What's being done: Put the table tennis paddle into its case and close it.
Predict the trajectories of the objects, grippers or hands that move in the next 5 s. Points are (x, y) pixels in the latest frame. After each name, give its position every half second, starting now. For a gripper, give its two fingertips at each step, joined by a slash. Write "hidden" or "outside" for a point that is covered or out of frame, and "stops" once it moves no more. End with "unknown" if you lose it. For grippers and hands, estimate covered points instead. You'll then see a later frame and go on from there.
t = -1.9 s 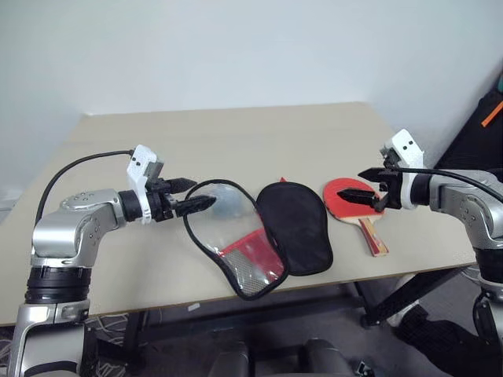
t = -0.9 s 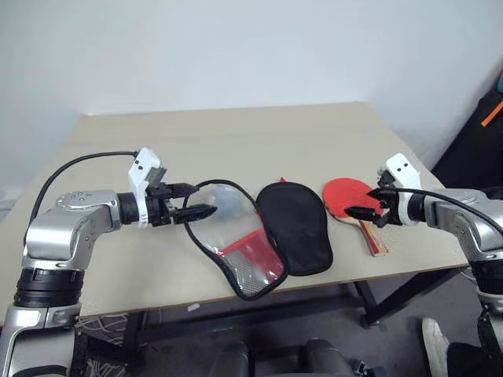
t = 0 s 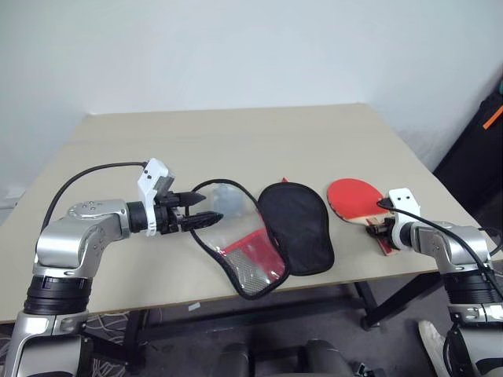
red table tennis paddle: (361, 210) (338, 211) (309, 212) (291, 214) (290, 214) (289, 214) (289, 215) stops
red and black paddle case with clear lid: (259, 235) (259, 235) (259, 235) (259, 235) (259, 235) (259, 235) (259, 235) (259, 235) (267, 230) (285, 226) (294, 225)
blue-gray plush zipper charm: (226, 201) (226, 201) (226, 201) (226, 201) (226, 201) (226, 201) (226, 201) (226, 201) (227, 200) (232, 196) (236, 194)
left gripper: (223, 215)/(206, 197) (225, 217)/(208, 198) (226, 217)/(209, 199) (227, 218)/(210, 200) (228, 218)/(211, 200) (229, 218)/(211, 200) (211, 210)/(193, 194) (191, 223)/(180, 214) (215, 223)/(209, 219) (267, 224)/(261, 219) (290, 245)/(282, 238)
right gripper: (366, 229)/(377, 221) (344, 229)/(355, 223) (316, 229)/(327, 223) (299, 230)/(309, 224) (295, 231)/(307, 224) (292, 232)/(305, 225) (291, 211)/(312, 201) (312, 186)/(337, 175) (324, 179)/(351, 169) (334, 172)/(361, 164) (336, 168)/(365, 162)

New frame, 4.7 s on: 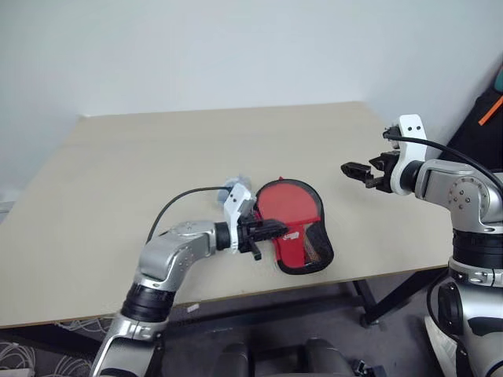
left gripper: (288, 229)/(283, 225) (290, 255)/(281, 247) (301, 268)/(288, 258) (294, 264)/(284, 259) (294, 267)/(284, 262) (292, 268)/(284, 264) (298, 265)/(290, 262) (296, 265)/(289, 262) (298, 264)/(292, 261) (306, 260)/(300, 257) (294, 270)/(290, 267)
right gripper: (340, 167)/(369, 161) (334, 168)/(362, 163) (328, 170)/(355, 165) (326, 172)/(354, 167) (324, 174)/(351, 169) (322, 174)/(350, 169) (321, 173)/(349, 169) (321, 173)/(349, 169) (319, 174)/(346, 170) (316, 174)/(343, 171) (314, 176)/(341, 172)

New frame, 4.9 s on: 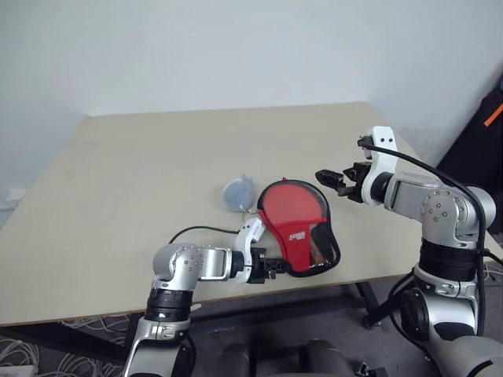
red table tennis paddle: (297, 217) (303, 229) (304, 250) (303, 250) (303, 250) (303, 250) (303, 250) (303, 250) (303, 248) stops
red and black paddle case with clear lid: (299, 227) (304, 240) (305, 260) (304, 260) (304, 260) (304, 260) (304, 260) (304, 259) (304, 258) stops
blue-gray plush zipper charm: (238, 194) (239, 198) (239, 213) (239, 213) (239, 213) (239, 213) (239, 213) (240, 213) (240, 214) (240, 215) (239, 206)
left gripper: (293, 267)/(289, 264) (299, 284)/(296, 280) (298, 310)/(294, 307) (284, 312)/(280, 307) (294, 259)/(288, 254) (306, 260)/(302, 256) (310, 261)/(306, 257) (311, 259)/(307, 255) (313, 256)/(309, 253) (316, 252)/(312, 248) (314, 251)/(310, 247)
right gripper: (315, 174)/(343, 171) (309, 181)/(336, 177) (300, 186)/(327, 181) (296, 184)/(321, 178) (286, 173)/(310, 167) (272, 175)/(295, 166) (239, 193)/(258, 179) (223, 212)/(242, 195) (230, 211)/(242, 200) (233, 210)/(242, 202) (234, 199)/(243, 192)

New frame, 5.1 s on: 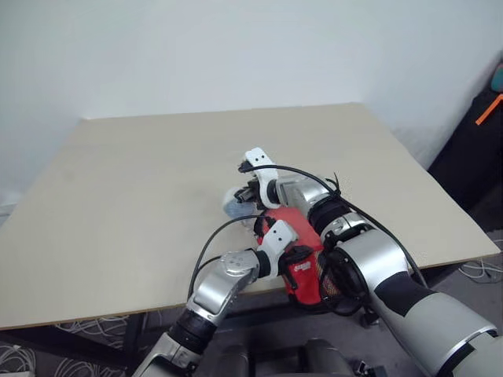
blue-gray plush zipper charm: (239, 203) (244, 191) (265, 185) (291, 185) (303, 185) (305, 185) (302, 185) (306, 183) (317, 179) (320, 177) (324, 175)
left gripper: (313, 251)/(309, 247) (307, 251)/(303, 247) (307, 251)/(303, 247) (307, 251)/(303, 247) (309, 251)/(305, 247) (296, 240)/(292, 236) (299, 234)/(295, 231) (301, 232)/(298, 229) stops
right gripper: (234, 196)/(244, 189) (237, 186)/(246, 181) (251, 185)/(261, 179) (280, 185)/(288, 179) (292, 185)/(301, 179) (293, 185)/(303, 180) (290, 185)/(300, 179) (294, 184)/(304, 178) (306, 180)/(314, 174) (310, 179)/(318, 173) (315, 178)/(322, 171)

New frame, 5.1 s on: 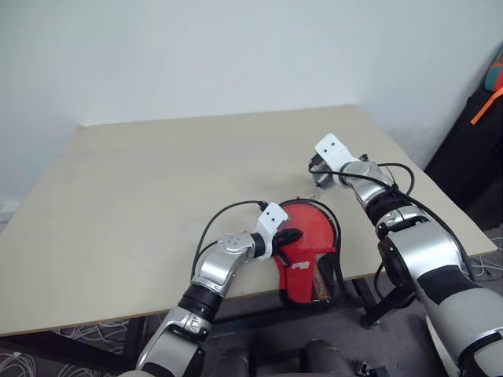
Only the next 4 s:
red table tennis paddle: (306, 245) (312, 247) (316, 248) (316, 249) stops
red and black paddle case with clear lid: (307, 254) (313, 255) (316, 257) (316, 258) stops
blue-gray plush zipper charm: (325, 175) (352, 193) (366, 212) (365, 234) (363, 258) (362, 285) (353, 327) (343, 339) (329, 343)
left gripper: (303, 233)/(299, 230) (307, 236)/(303, 233) (309, 237)/(305, 234) (309, 237)/(306, 233) (309, 236)/(305, 232) (309, 236)/(305, 232) (307, 235)/(303, 231) (306, 235)/(302, 231) (267, 214)/(251, 202)
right gripper: (316, 177)/(323, 171) (348, 194)/(352, 187) (364, 213)/(368, 205) (366, 236)/(369, 228) (366, 263)/(367, 253) (371, 297)/(368, 284) (365, 342)/(359, 327) (352, 356)/(346, 336) (313, 271)/(319, 241)

